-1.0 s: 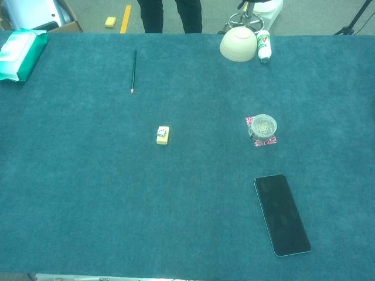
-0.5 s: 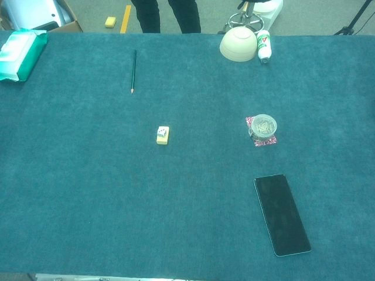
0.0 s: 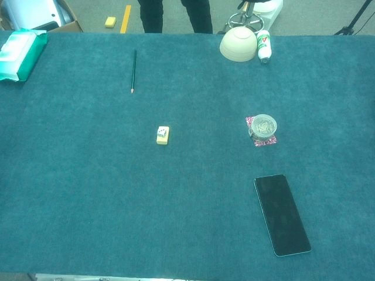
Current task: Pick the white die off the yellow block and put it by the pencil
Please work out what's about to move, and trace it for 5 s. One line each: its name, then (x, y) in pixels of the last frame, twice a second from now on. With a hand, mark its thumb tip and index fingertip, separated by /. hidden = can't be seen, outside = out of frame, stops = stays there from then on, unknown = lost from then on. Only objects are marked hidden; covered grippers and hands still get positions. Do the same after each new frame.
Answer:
left robot hand: outside (35, 139)/(44, 106) (97, 146)/(110, 115) (134, 162)/(148, 135) (151, 151)/(162, 128) (159, 147)/(168, 127) (162, 142)/(169, 126) (161, 139)/(166, 125) (163, 139)/(167, 127) (164, 138)/(167, 127) (162, 137)/(162, 128)
right robot hand: outside outside (352, 82)/(348, 61) (356, 73)/(353, 52) (363, 75)/(360, 54) (367, 77)/(365, 56) (370, 79)/(367, 59) (370, 82)/(367, 62) (373, 83)/(370, 62) (373, 85)/(370, 64) (374, 88)/(371, 67)

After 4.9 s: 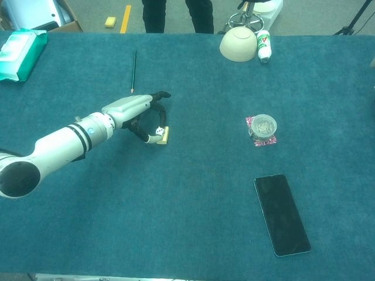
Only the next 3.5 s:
white die: (160, 132) (159, 132) (124, 100) (96, 98) (93, 67) (129, 61) (146, 60) (147, 60)
left robot hand: (162, 137)/(162, 128) (161, 136)/(161, 127) (126, 105)/(126, 94) (99, 103)/(97, 93) (82, 75)/(83, 58) (57, 86)/(58, 66) (38, 91)/(35, 74) (18, 90)/(13, 77)
right robot hand: (374, 87)/(371, 67) (374, 89)/(371, 68) outside (372, 99)/(369, 78) (373, 100)/(369, 80) (372, 103)/(369, 83) (373, 105)/(369, 85) (369, 106)/(365, 86)

